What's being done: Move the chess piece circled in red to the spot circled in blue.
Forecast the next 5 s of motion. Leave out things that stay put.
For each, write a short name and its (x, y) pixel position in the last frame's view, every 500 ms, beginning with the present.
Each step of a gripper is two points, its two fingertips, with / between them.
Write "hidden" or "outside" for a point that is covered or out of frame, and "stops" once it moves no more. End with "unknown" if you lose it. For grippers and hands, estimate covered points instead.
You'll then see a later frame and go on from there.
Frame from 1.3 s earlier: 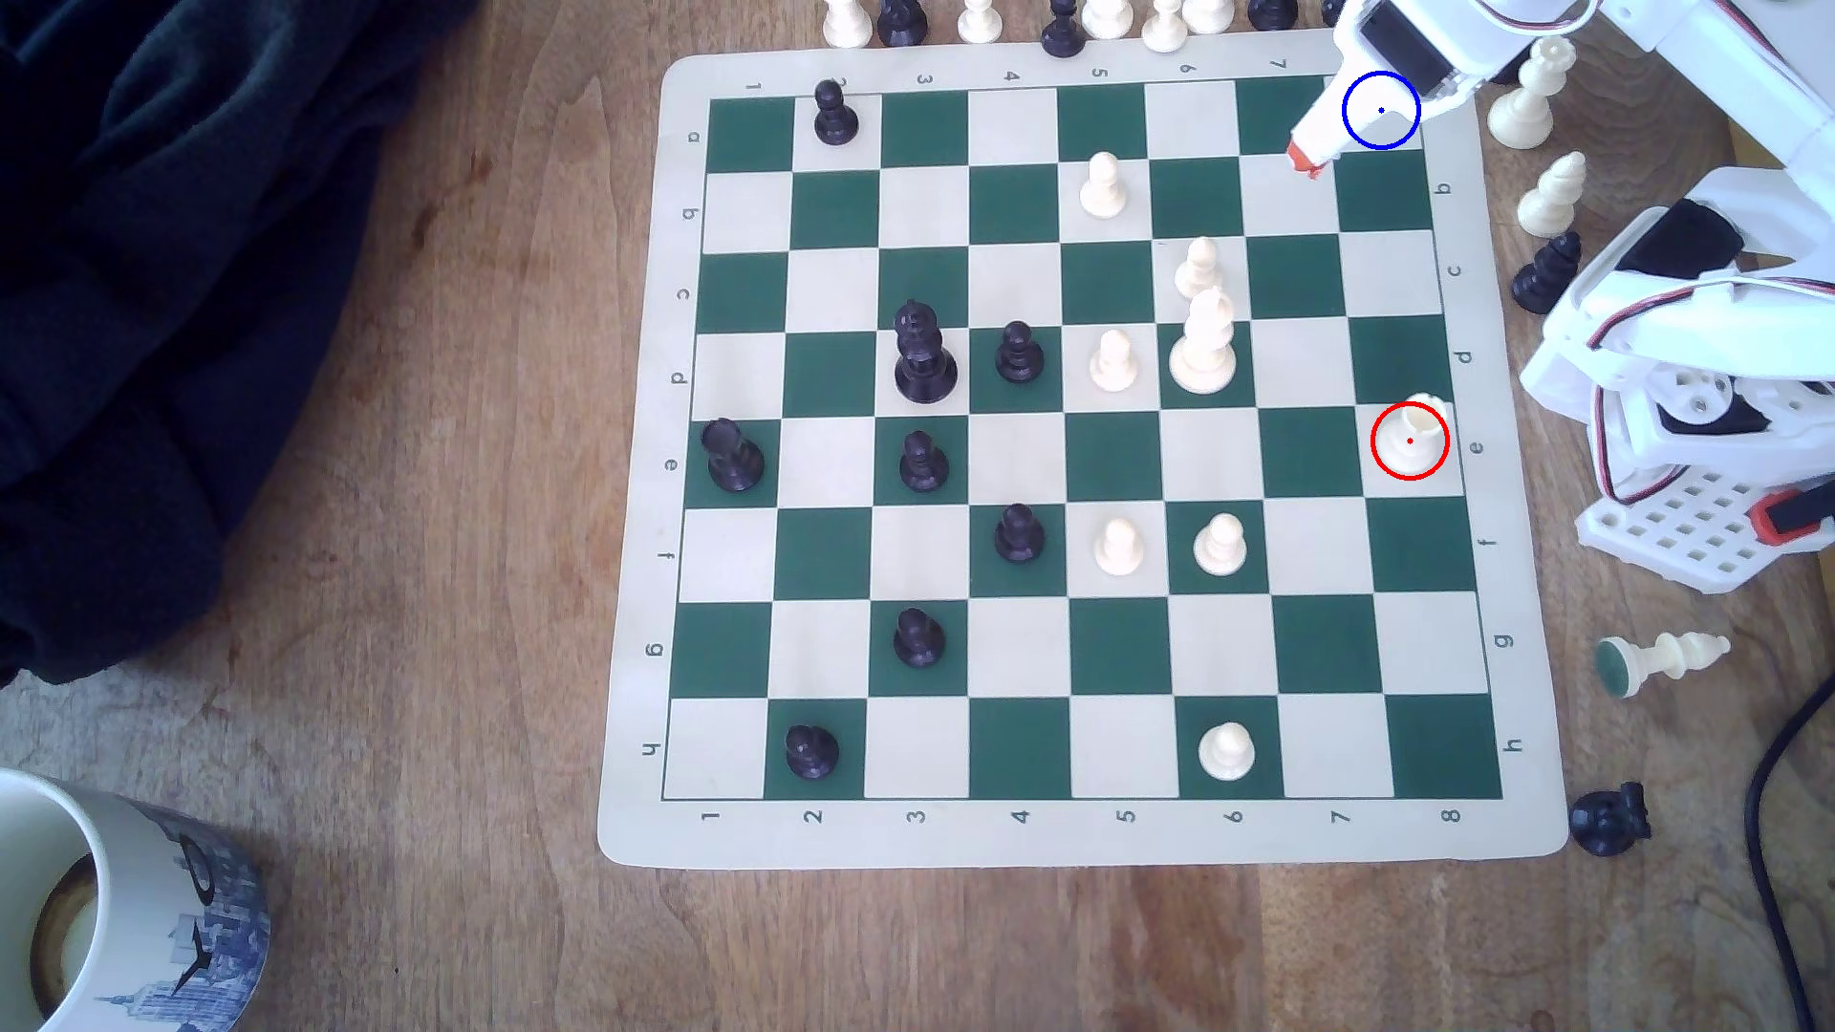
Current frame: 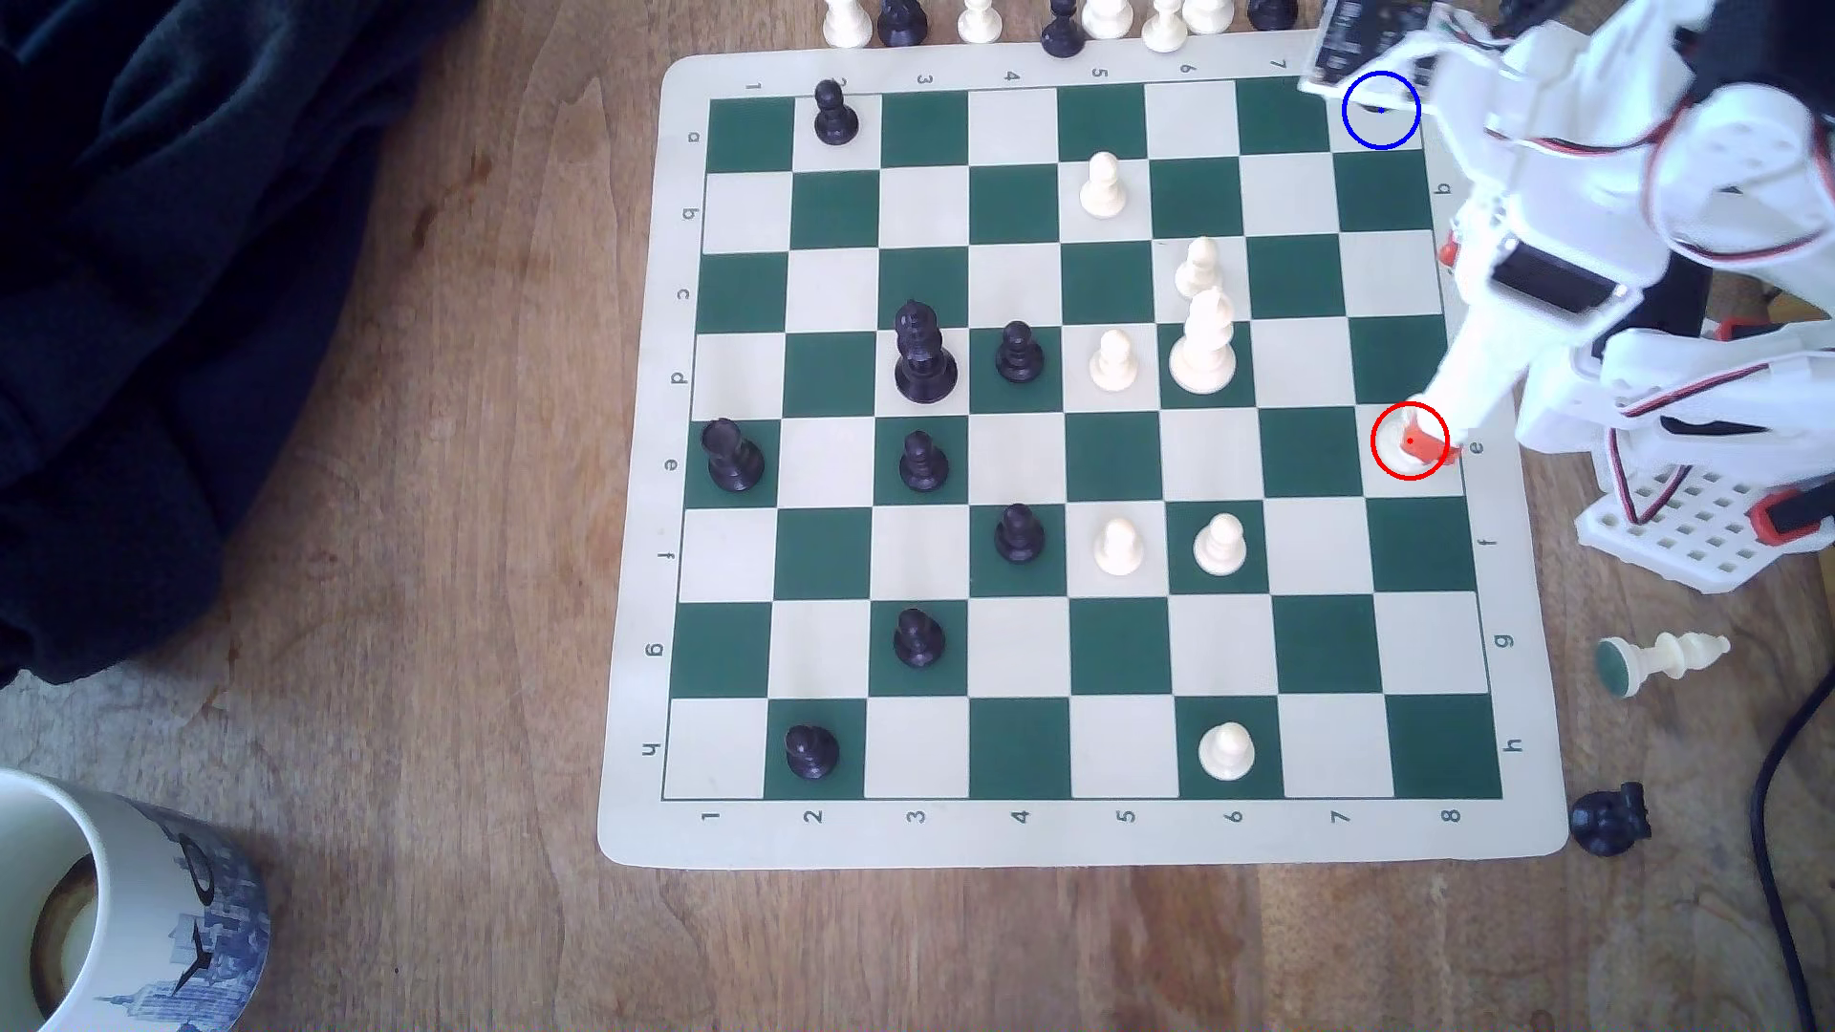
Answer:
white chess piece: (1414, 436) (1414, 436) (1414, 436) (1414, 436) (1414, 436) (1414, 436) (1414, 436) (1414, 436) (1414, 436) (1414, 430) (1380, 263)
gripper: (1439, 312)/(1457, 176) (1438, 351)/(1436, 218) (1438, 373)/(1426, 238) (1443, 402)/(1434, 339) (1463, 413)/(1450, 313) (1428, 420)/(1422, 349) (1411, 431)/(1406, 369) (1408, 438)/(1403, 391) (1408, 443)/(1406, 418) (1414, 421)/(1412, 397) (1374, 249)/(1383, 227)

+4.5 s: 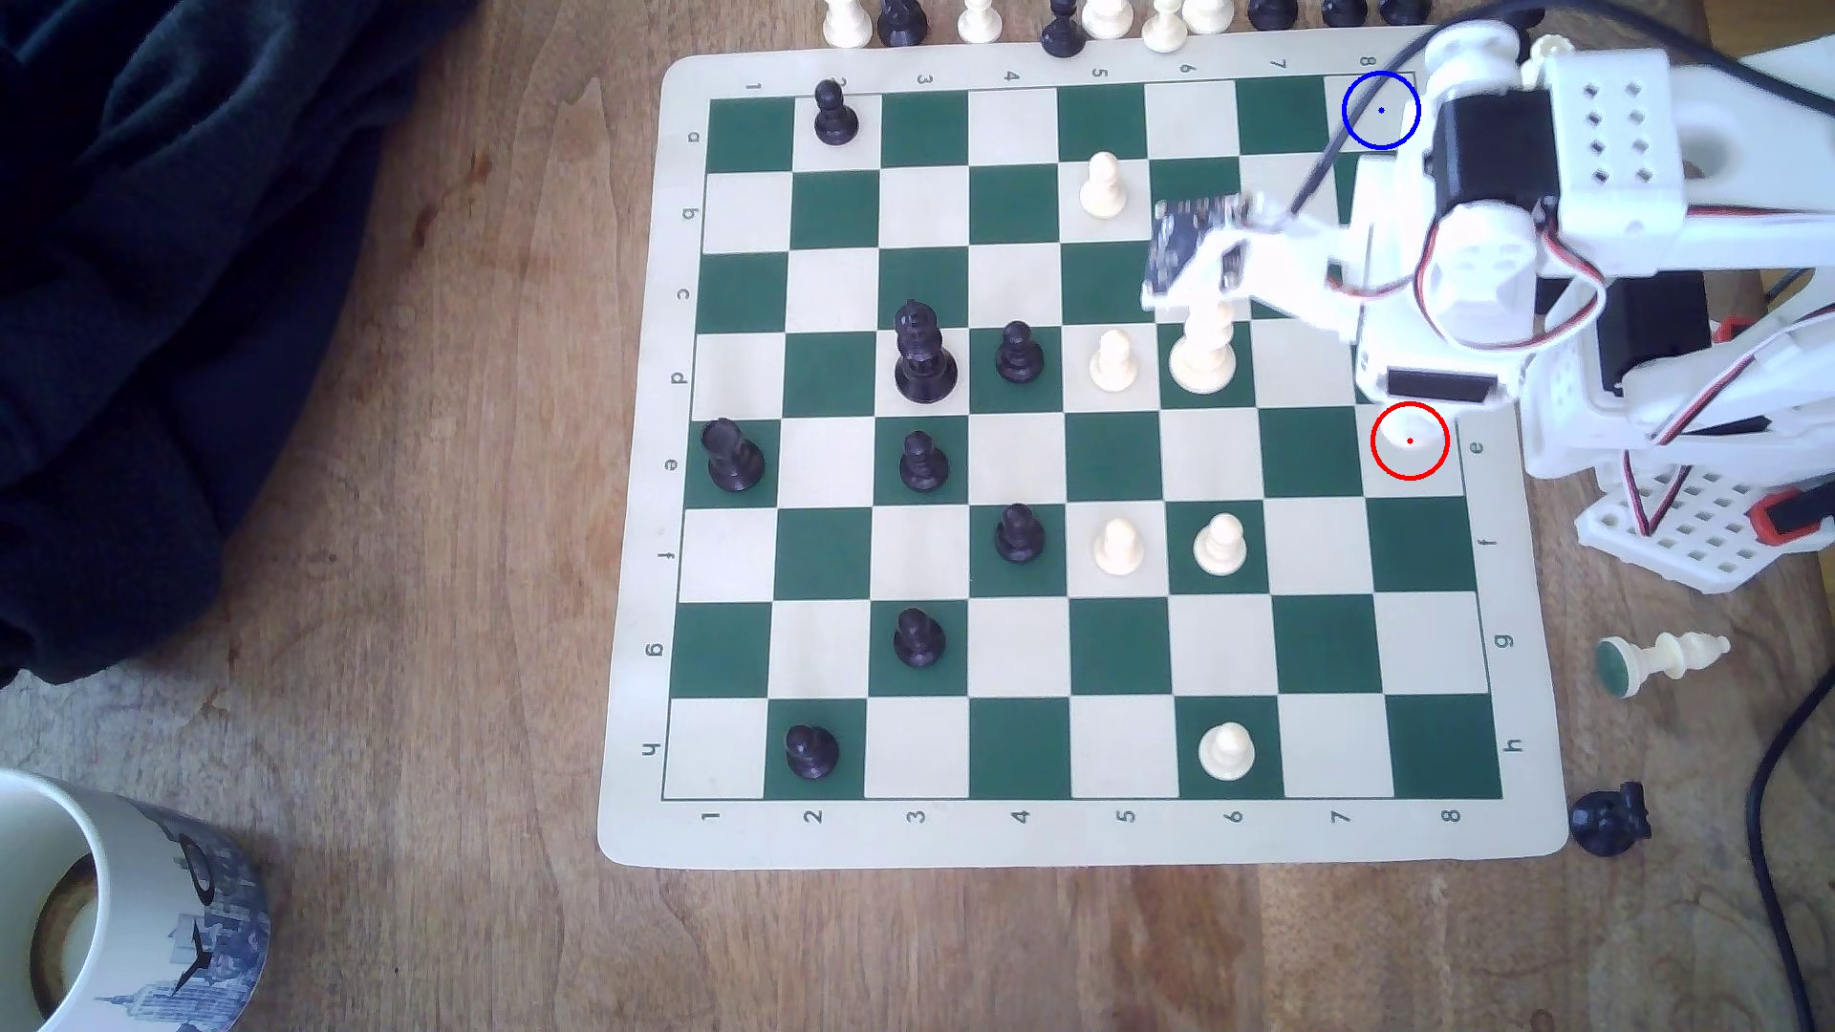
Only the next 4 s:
white chess piece: (1414, 430) (1380, 263) (1388, 165) (1399, 98) (1385, 90) (1383, 97) stops
gripper: (1414, 421)/(1412, 397) (1374, 249)/(1383, 227) (1429, 116)/(1446, 100) (1392, 56)/(1408, 41) (1381, 72)/(1394, 55) (1379, 101)/(1390, 84) (1372, 90)/(1383, 74) (1371, 66)/(1382, 50) (1370, 71)/(1381, 55)

